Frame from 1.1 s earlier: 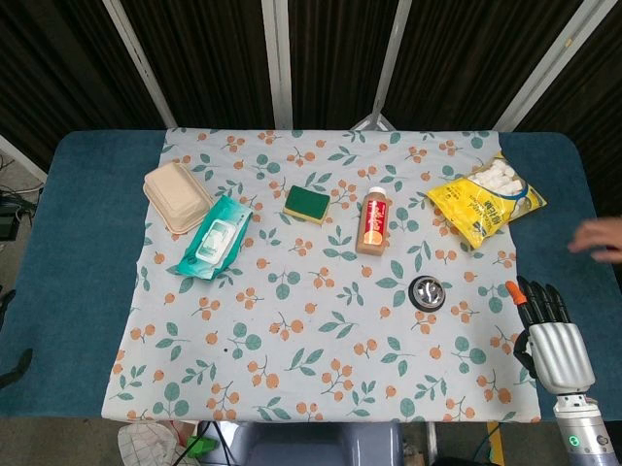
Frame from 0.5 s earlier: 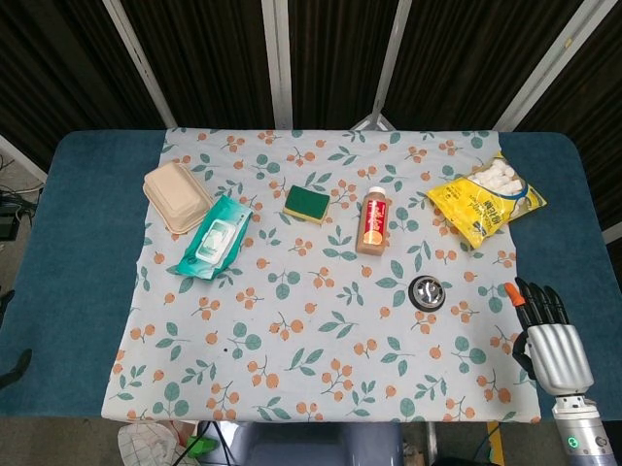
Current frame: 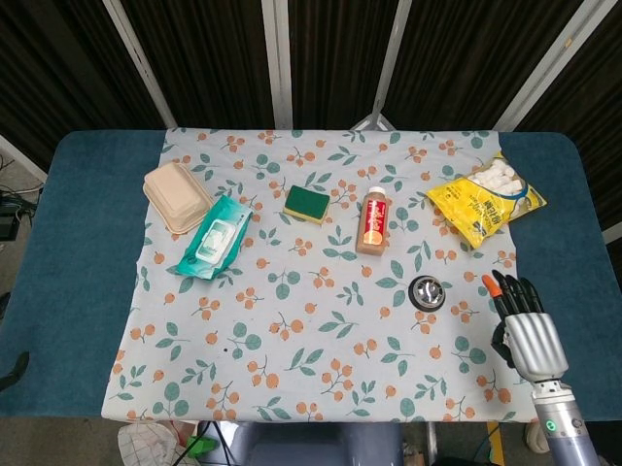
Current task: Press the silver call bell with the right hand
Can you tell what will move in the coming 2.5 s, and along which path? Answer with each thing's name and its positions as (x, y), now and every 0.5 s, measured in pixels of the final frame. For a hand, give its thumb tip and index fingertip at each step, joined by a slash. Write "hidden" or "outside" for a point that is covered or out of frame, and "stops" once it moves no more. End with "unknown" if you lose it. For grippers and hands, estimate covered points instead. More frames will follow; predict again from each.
right robot hand: (504, 323)/(485, 278) (455, 291)/(436, 251) (431, 291)/(416, 258) (417, 287)/(402, 256) (432, 285)/(412, 247) (504, 324)/(486, 274)

